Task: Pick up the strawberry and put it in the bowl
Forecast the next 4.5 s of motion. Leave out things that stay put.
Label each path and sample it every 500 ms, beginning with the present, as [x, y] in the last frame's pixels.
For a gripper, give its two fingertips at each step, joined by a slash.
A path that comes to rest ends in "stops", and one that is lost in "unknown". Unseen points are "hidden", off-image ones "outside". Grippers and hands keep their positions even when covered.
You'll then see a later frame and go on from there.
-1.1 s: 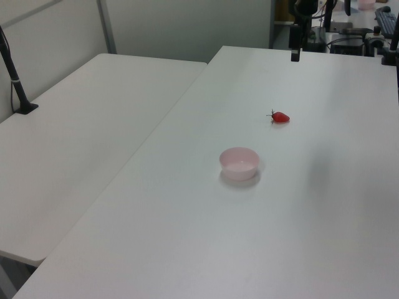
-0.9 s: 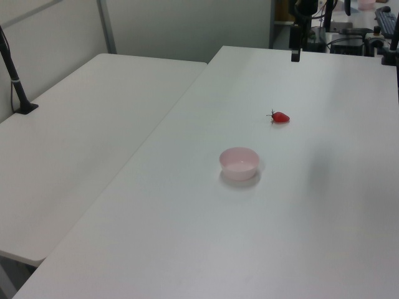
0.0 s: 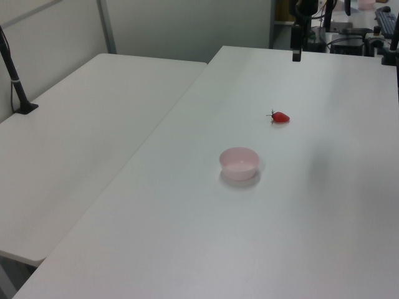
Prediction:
red strawberry: [280, 117] [280, 117] [280, 117] [280, 117] [280, 118] [269, 116] [251, 124] [246, 148] [244, 160] [242, 164]
gripper: [303, 48]/[297, 60] [298, 53]/[295, 65] [279, 93]/[275, 105] [277, 108]/[275, 119] [282, 116]/[281, 124] [273, 113]/[272, 120] [251, 119]/[248, 127] [248, 149]/[244, 157] [246, 151]/[238, 165] [254, 121]/[245, 138]

